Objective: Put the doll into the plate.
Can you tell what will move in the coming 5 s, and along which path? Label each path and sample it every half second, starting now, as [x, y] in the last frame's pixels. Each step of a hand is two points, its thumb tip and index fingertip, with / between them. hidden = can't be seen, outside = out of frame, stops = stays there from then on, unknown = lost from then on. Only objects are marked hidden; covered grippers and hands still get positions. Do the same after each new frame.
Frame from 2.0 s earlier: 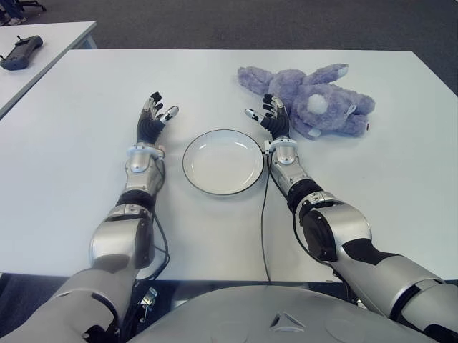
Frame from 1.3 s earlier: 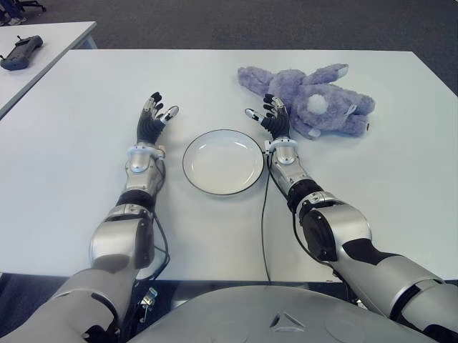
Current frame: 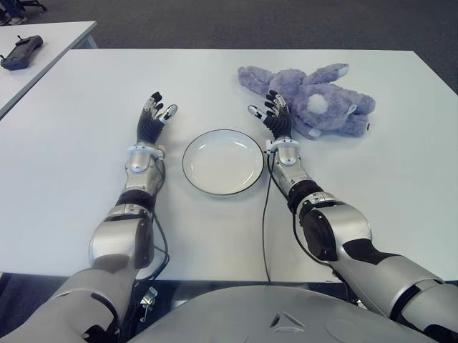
right robot hand: [249, 107]/[270, 91] [252, 105]/[273, 89] [252, 99]/[275, 76] [252, 93]/[277, 64] [251, 88]/[277, 54] [246, 83]/[272, 49] [246, 75]/[268, 37] [255, 71]/[275, 28] [269, 70]/[292, 28] [278, 76]/[301, 37] [285, 83]/[308, 49]

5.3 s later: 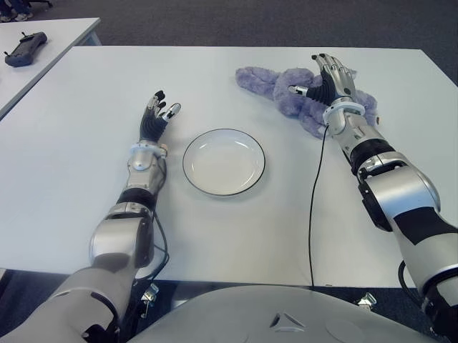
purple plush rabbit doll: [313, 100] [313, 100] [313, 100] [313, 100] [312, 100] [307, 102] [300, 104] stops
right robot hand: [289, 88]/[313, 56] [291, 90]/[314, 60] [293, 92]/[315, 64] [293, 97]/[315, 70] [291, 103]/[312, 76] [289, 105]/[307, 80] [286, 108]/[301, 84] [285, 109]/[297, 87] [286, 107]/[297, 87] [287, 105]/[299, 86] [288, 102]/[301, 85]

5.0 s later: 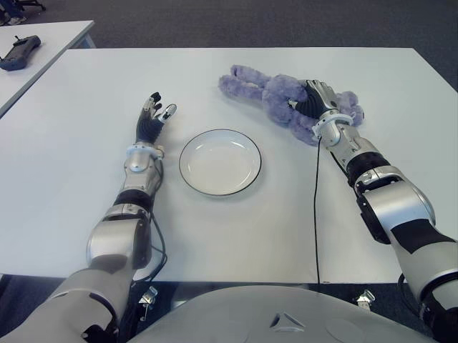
purple plush rabbit doll: [296, 104] [293, 98] [286, 92] [278, 85] [270, 78] [266, 75] [258, 72] [242, 76] [230, 92] [225, 109] [221, 122]
right robot hand: [288, 102]/[301, 85] [291, 95]/[304, 78] [286, 92]/[300, 74] [281, 89]/[295, 67] [276, 86]/[288, 61] [275, 87]/[288, 59] [272, 86]/[284, 55] [261, 89]/[271, 54] [251, 102]/[255, 67] [245, 115]/[245, 82] [241, 125]/[237, 94]

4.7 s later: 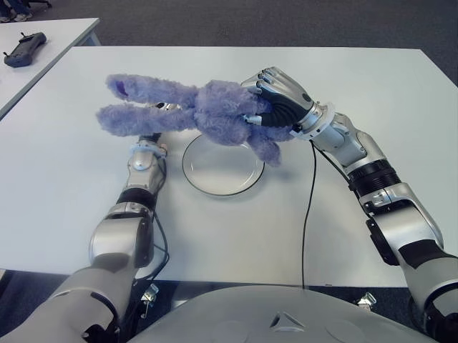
purple plush rabbit doll: [224, 114] [220, 127] [220, 136] [220, 144] [221, 150] [222, 152] [223, 153] [225, 154] [224, 153] stops
right robot hand: [244, 119]/[242, 87] [238, 130]/[233, 99] [236, 138]/[232, 109] [233, 147]/[228, 121] [231, 154]/[225, 129] [230, 157]/[225, 132] [231, 158]/[224, 133] [231, 158]/[223, 134] [231, 159]/[223, 134] [231, 158]/[224, 134] [232, 163]/[217, 136]

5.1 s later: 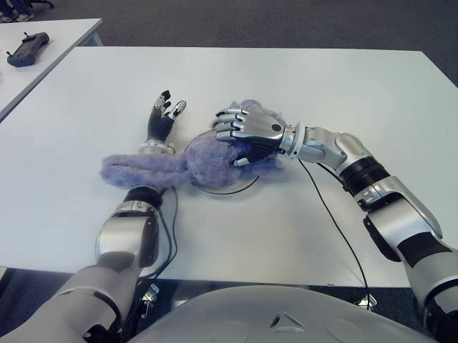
right robot hand: [233, 164]/[215, 136] [234, 170]/[214, 135] [236, 171]/[215, 135] [237, 173]/[216, 135] [237, 173]/[216, 133] [235, 171]/[214, 128] [232, 164]/[203, 115] [229, 156]/[198, 102] [230, 151]/[200, 91] [234, 140]/[208, 76] [243, 111]/[223, 41]

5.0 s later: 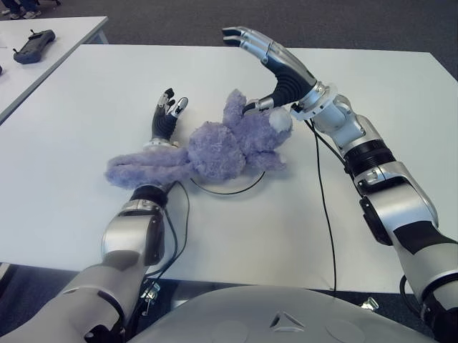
left robot hand: [186, 98]/[170, 90] [186, 98]/[170, 90] [185, 97]/[170, 89] [185, 97]/[170, 89] [185, 97]/[170, 89] [185, 97]/[170, 89] [185, 97]/[170, 89] [185, 97]/[170, 89] [186, 97]/[171, 89] [181, 96]/[166, 89] [175, 95]/[161, 89]
right robot hand: [243, 111]/[223, 41] [248, 93]/[233, 13] [261, 59]/[267, 0] [281, 29]/[288, 0] [291, 18]/[305, 0] [299, 25]/[313, 0] [306, 28]/[318, 9] [308, 41]/[319, 31] [298, 60]/[310, 54] [292, 73]/[303, 69] [287, 85]/[296, 82]

